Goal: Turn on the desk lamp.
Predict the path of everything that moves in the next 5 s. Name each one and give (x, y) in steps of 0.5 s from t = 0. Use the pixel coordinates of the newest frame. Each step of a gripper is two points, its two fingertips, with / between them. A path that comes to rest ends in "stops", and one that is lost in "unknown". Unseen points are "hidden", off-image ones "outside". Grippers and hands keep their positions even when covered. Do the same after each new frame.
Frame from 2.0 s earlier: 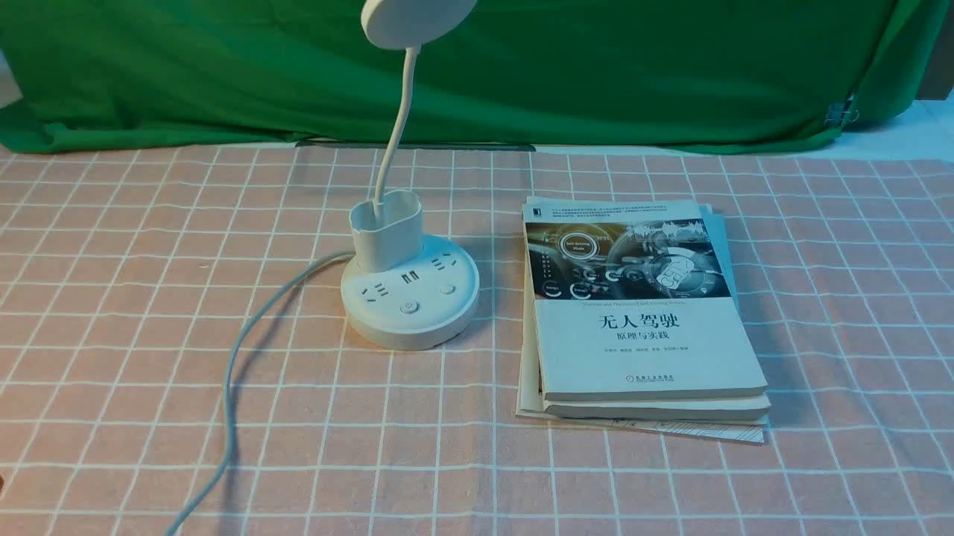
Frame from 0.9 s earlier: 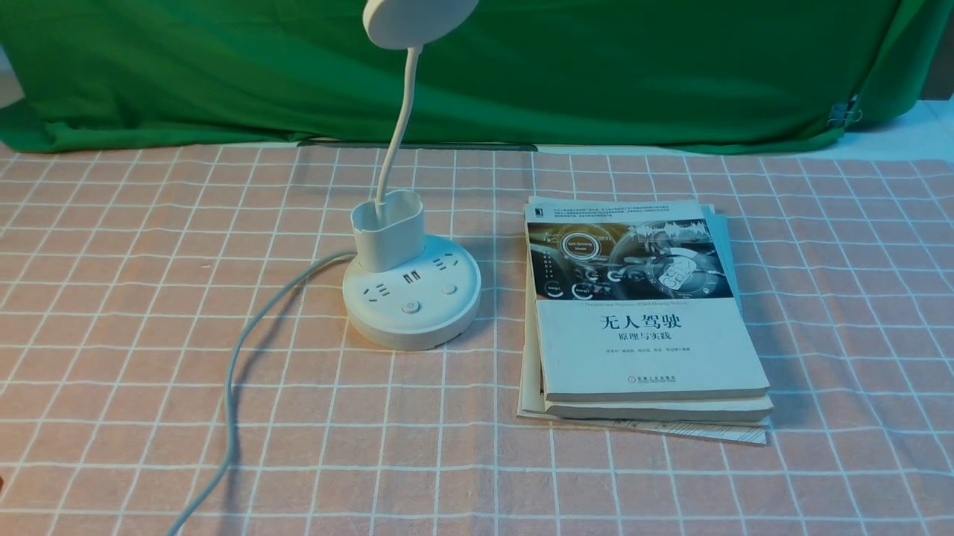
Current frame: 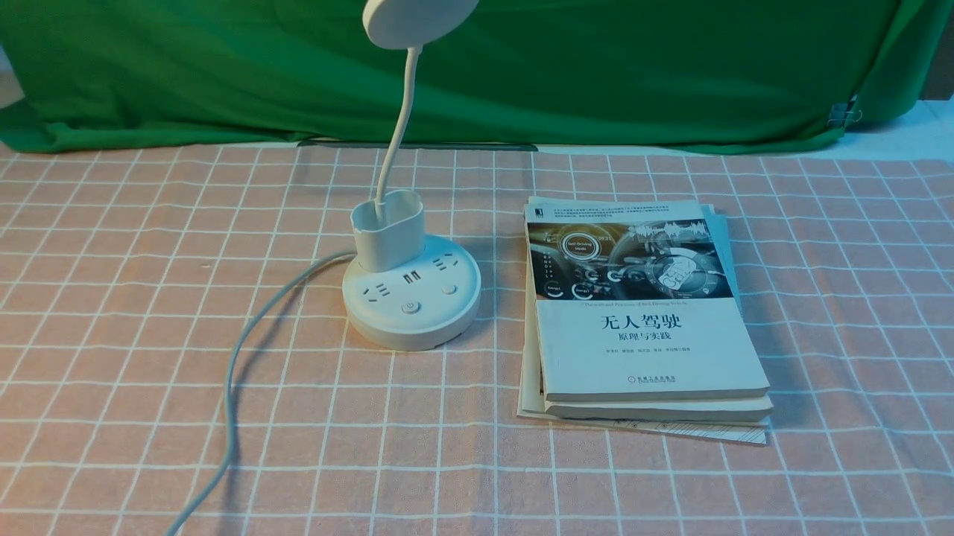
robot's left gripper: outside outside outside outside (241, 311)/(243, 312) (425, 267)/(427, 268) (452, 277)/(454, 278) (455, 287)/(456, 288) (451, 302)/(453, 303) stops

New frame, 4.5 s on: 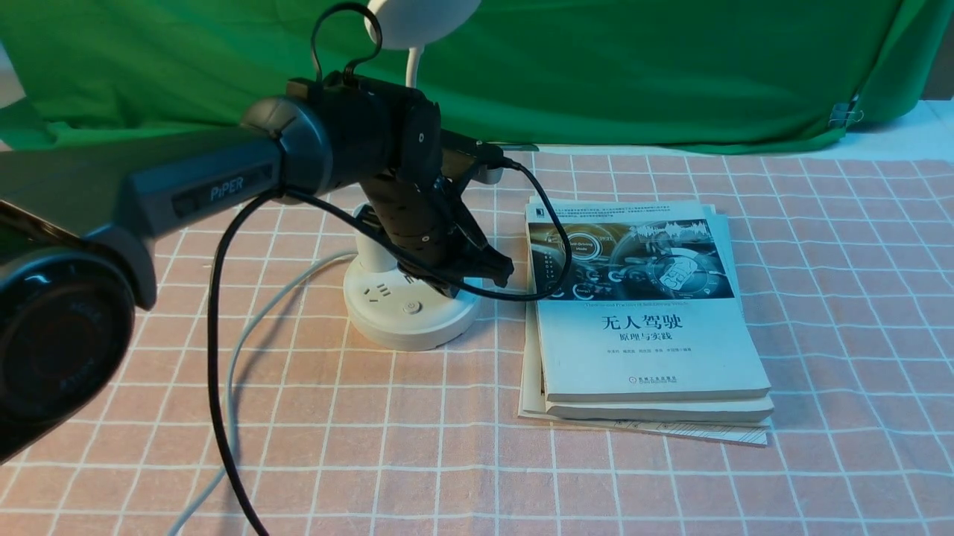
robot's left gripper: (450, 304)/(451, 305) (449, 303)/(451, 304) (434, 266)/(436, 267) (458, 274)/(460, 275) (446, 270)/(448, 270) (447, 276)/(449, 277) (466, 287)/(468, 288) (439, 261)/(441, 262) (314, 334)/(317, 335) (137, 317)/(140, 318) (62, 286)/(66, 288)

